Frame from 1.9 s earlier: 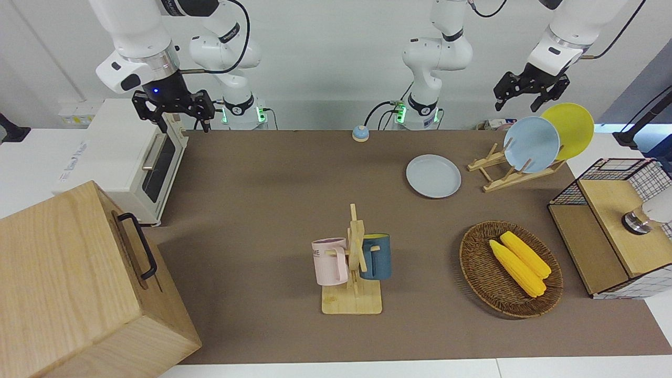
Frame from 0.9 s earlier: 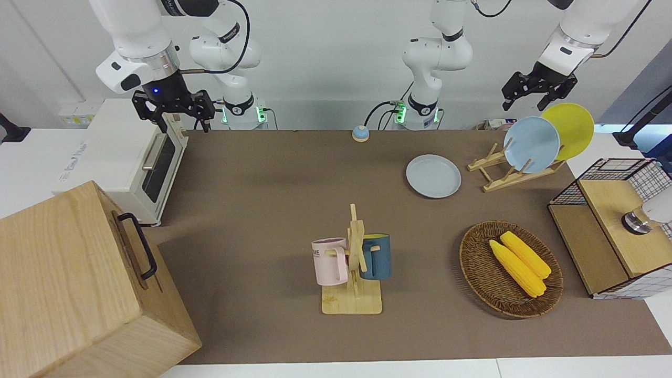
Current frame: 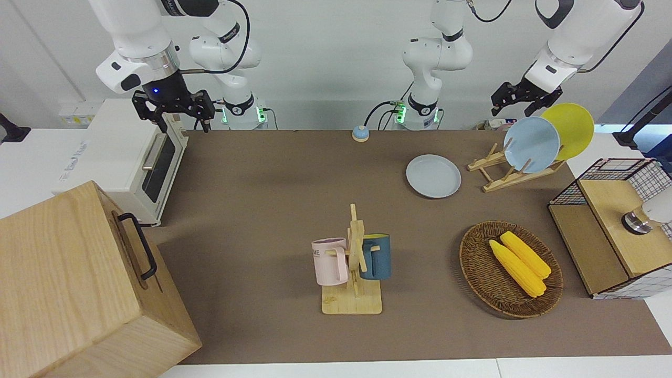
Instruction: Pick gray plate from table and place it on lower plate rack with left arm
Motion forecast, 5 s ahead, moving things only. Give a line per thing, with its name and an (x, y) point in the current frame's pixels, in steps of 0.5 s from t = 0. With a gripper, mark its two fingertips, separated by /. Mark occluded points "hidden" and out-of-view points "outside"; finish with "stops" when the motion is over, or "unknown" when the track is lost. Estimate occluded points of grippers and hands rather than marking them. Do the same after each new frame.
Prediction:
gray plate: (434, 175) (434, 175) (434, 175) (434, 175) (434, 175) (434, 175) (433, 175) (433, 175) (432, 171) (431, 165) (430, 159)
right gripper: (494, 116)/(526, 117) (481, 129)/(511, 130) (467, 142)/(496, 144) (455, 153)/(483, 156) (447, 162)/(473, 164) (441, 168)/(467, 170) (441, 172)/(460, 173) (443, 174)/(452, 173) (446, 171)/(451, 170) (448, 166)/(452, 165) (450, 161)/(454, 160)

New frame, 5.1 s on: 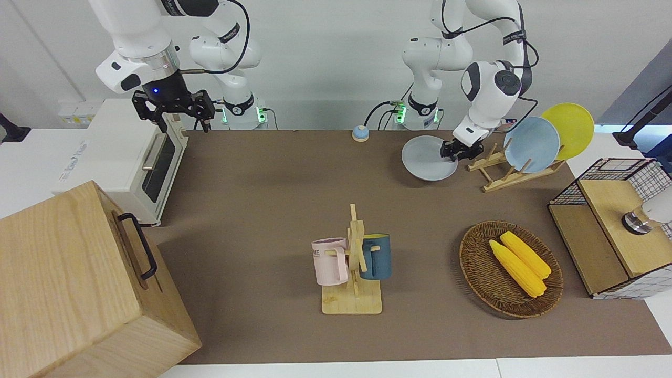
gray plate: (429, 158) (438, 145) (447, 133) (465, 114) (485, 107) (499, 108) (502, 117) (502, 129) (502, 142) (501, 146) (500, 150)
right gripper: (450, 160)/(455, 159) (460, 147)/(464, 146) (469, 134)/(474, 133) (490, 115)/(494, 114) (509, 102)/(514, 101) (522, 96)/(527, 95) (524, 98)/(528, 97) (513, 112)/(518, 111) (502, 126)/(507, 126) (498, 132)/(504, 132) (495, 137)/(501, 138)

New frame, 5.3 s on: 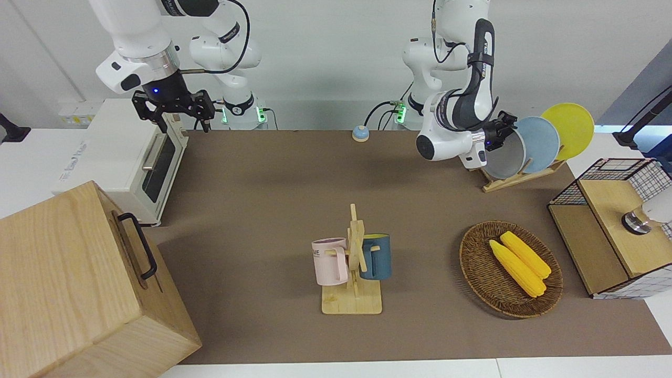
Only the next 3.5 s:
right gripper: (492, 141)/(499, 142) (491, 143)/(504, 146) (493, 143)/(511, 147) (501, 136)/(522, 141) (506, 128)/(532, 130) (492, 129)/(529, 123) (490, 118)/(528, 114) (495, 107)/(533, 104)

